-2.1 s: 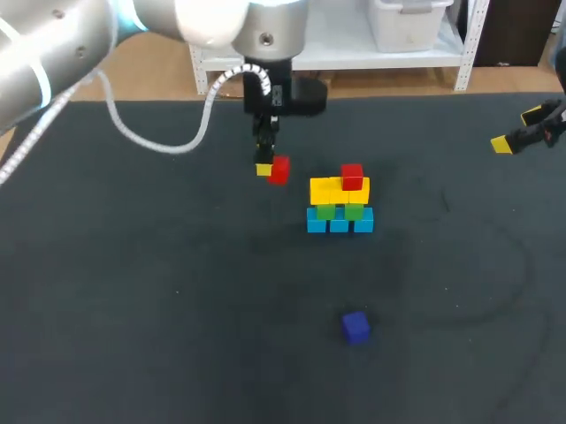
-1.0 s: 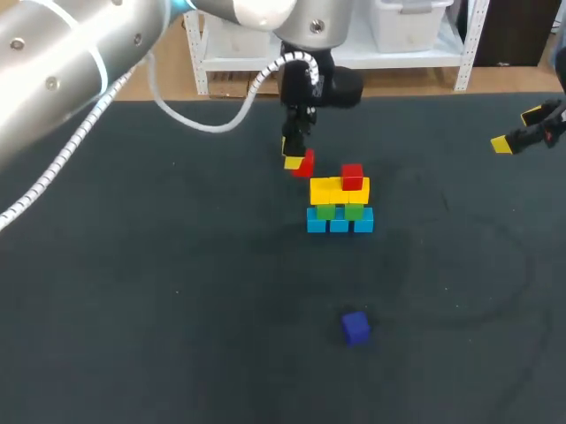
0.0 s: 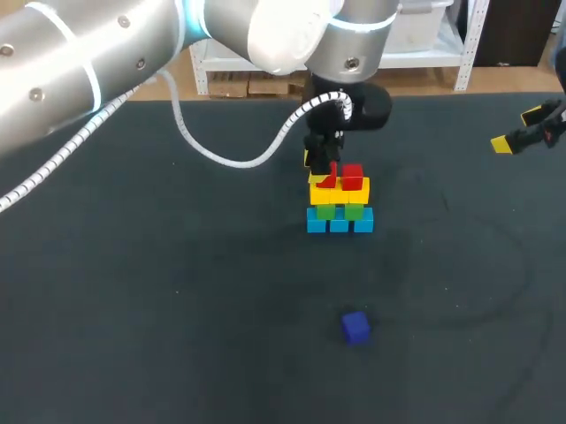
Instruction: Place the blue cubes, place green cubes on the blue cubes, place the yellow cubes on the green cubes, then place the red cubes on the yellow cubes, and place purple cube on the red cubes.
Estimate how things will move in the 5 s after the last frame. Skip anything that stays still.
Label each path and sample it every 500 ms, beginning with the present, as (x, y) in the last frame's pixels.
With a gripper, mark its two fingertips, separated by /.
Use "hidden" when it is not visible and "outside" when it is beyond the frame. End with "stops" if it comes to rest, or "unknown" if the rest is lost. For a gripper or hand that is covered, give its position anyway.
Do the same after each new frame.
robot's left gripper: (312, 165)/(315, 178) (312, 165)/(316, 178) (314, 167)/(318, 179) (313, 167)/(316, 179) (316, 167)/(319, 179) (317, 166)/(321, 180) (315, 158)/(323, 186) (317, 163)/(322, 181) (320, 165)/(323, 177) (316, 157)/(324, 185) (317, 162)/(323, 183)

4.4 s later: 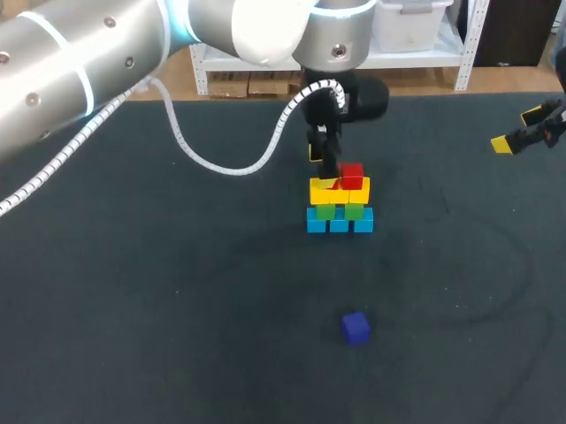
robot's left gripper: (317, 160)/(324, 183) (316, 160)/(323, 186) (319, 165)/(323, 181) (320, 165)/(324, 180) (311, 153)/(322, 185) (308, 160)/(319, 199) (297, 174)/(312, 215) (246, 184)/(273, 226) (193, 180)/(225, 218) (172, 154)/(206, 191) (154, 123)/(193, 158)

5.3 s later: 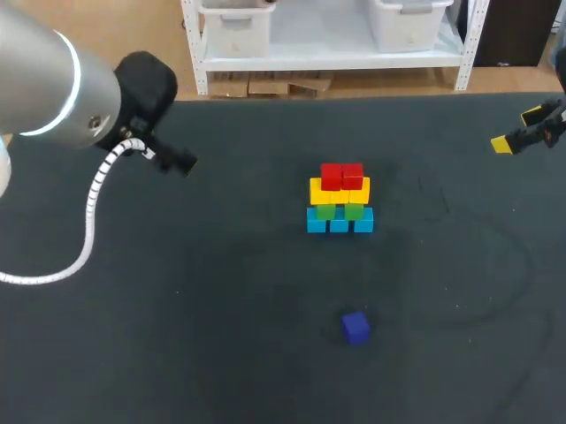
robot's left gripper: (148, 125)/(189, 161) (146, 122)/(185, 158) (140, 114)/(184, 148) (135, 113)/(181, 147) stops
robot's right gripper: (497, 146)/(525, 122) (497, 146)/(525, 122) (497, 146)/(525, 122) (497, 146)/(525, 122) (497, 146)/(525, 122) (482, 172)/(503, 140) (461, 239)/(467, 192) (425, 307)/(416, 247) (397, 347)/(379, 286) (373, 360)/(355, 304) (361, 355)/(344, 305)

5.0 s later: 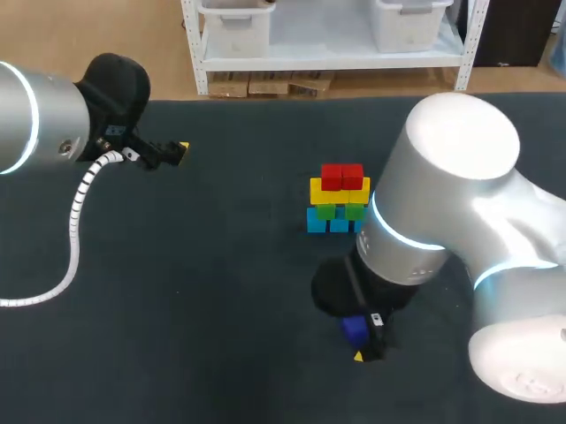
purple cube: (356, 328) (363, 305) (371, 283) (374, 253) (359, 201) (344, 167) (342, 152) (342, 153) (341, 154) stops
robot's right gripper: (361, 355)/(344, 305) (359, 338)/(352, 318) (371, 322)/(364, 302) (376, 264)/(370, 244) (362, 211)/(357, 192) (341, 176)/(338, 159) (345, 158)/(344, 144) (343, 163)/(341, 151) stops

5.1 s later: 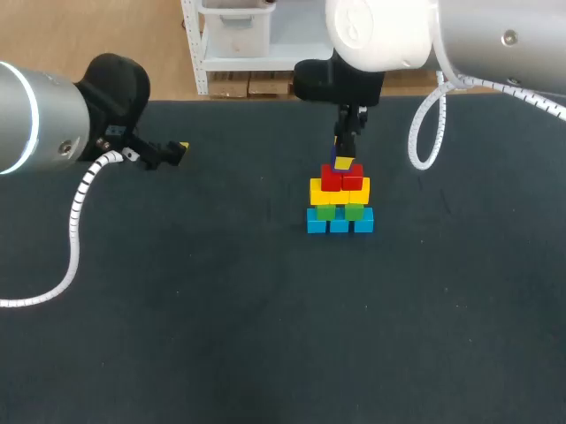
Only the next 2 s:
robot's right gripper: (342, 167)/(341, 155) (342, 166)/(340, 154) (342, 167)/(341, 155) (344, 172)/(342, 158) (343, 177)/(339, 142)

